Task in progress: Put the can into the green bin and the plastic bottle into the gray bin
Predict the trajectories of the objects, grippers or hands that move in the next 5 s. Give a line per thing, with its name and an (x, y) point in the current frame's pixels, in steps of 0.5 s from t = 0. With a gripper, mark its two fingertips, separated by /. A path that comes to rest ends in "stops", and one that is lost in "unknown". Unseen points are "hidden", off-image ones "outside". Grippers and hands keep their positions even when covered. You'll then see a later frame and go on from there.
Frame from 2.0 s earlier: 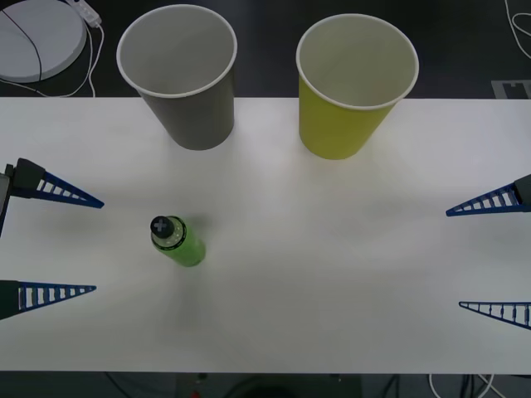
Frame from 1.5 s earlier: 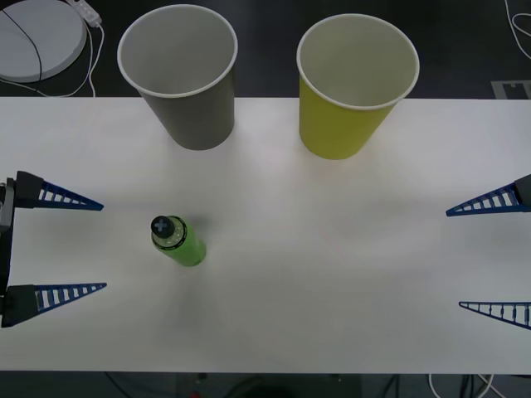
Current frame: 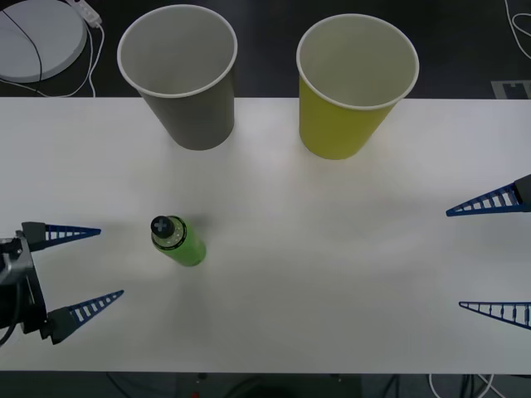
robot's left gripper: (122, 291)/(102, 235) (139, 286)/(116, 232) (159, 279)/(133, 229) (175, 268)/(146, 220) (191, 265)/(162, 218) (203, 258)/(173, 213) (208, 256)/(178, 211) (210, 253)/(179, 209) (207, 240)/(191, 218) (205, 234)/(197, 222) (202, 233)/(194, 222)

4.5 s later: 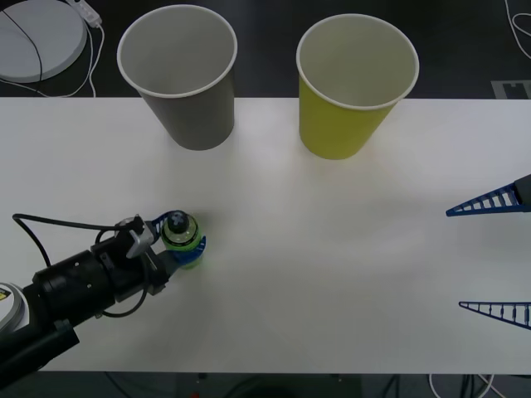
green plastic bottle with black cap: (183, 239) (179, 239) (163, 235) (132, 228) (102, 220) (69, 210) (43, 192) (34, 161) (27, 137) (31, 116) (32, 86)
robot's left gripper: (205, 234)/(197, 222) (202, 233)/(194, 222) (185, 226)/(176, 216) (150, 215)/(139, 206) (126, 208)/(114, 200) (89, 199)/(78, 190) (73, 175)/(61, 165) (64, 151)/(51, 142) (58, 126)/(46, 117) (63, 109)/(52, 98) (60, 82)/(49, 71)

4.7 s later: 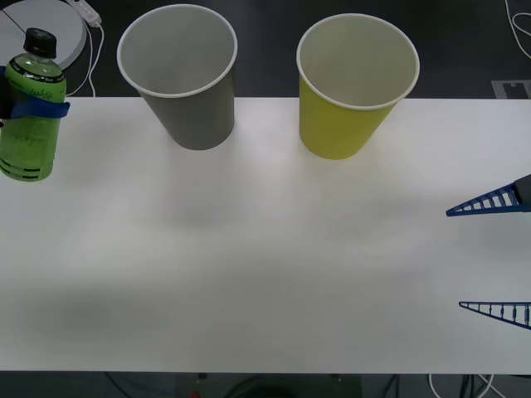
green plastic bottle with black cap: (32, 109) (31, 74) (51, 44) (81, 20) (111, 4) (141, 0) (163, 4) (176, 32) (188, 60) (195, 73) (200, 79)
robot's left gripper: (67, 102)/(55, 92) (63, 70)/(52, 59) (88, 47)/(78, 35) (114, 23)/(104, 12) outside outside outside outside (216, 4)/outside (215, 4)/outside (207, 17)/outside

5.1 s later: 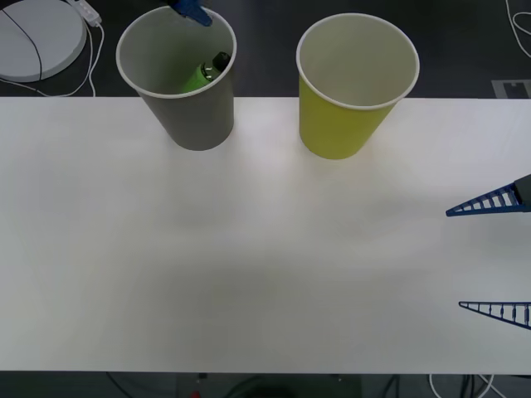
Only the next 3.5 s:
robot's left gripper: (206, 24)/outside (184, 50)/(147, 6) (155, 89)/(125, 42) (141, 144)/(119, 89) (123, 189)/(114, 125) (94, 236)/(93, 163) (81, 272)/(86, 195) (75, 282)/(84, 202)

